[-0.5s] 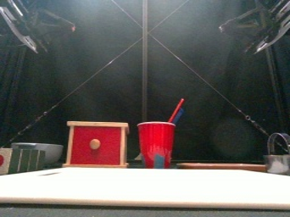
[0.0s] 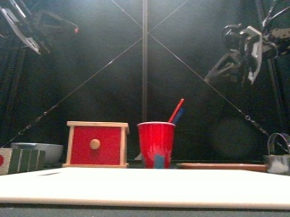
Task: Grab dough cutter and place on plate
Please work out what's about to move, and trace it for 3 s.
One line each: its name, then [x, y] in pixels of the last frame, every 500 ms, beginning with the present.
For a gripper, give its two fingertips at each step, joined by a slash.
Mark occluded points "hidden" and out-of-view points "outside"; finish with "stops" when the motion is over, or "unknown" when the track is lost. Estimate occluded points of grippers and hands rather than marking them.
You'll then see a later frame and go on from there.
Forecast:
dough cutter with blue handle and red wheel: [163, 138] [163, 138] [163, 138] [163, 138] [167, 137] [187, 136] [206, 135]
robot's right gripper: [205, 88]/[205, 88] [188, 93]/[196, 106] [175, 99]/[184, 112] [172, 110]/[179, 118] [173, 93]/[176, 97] [205, 59]/[206, 64] [223, 102]/[226, 105]

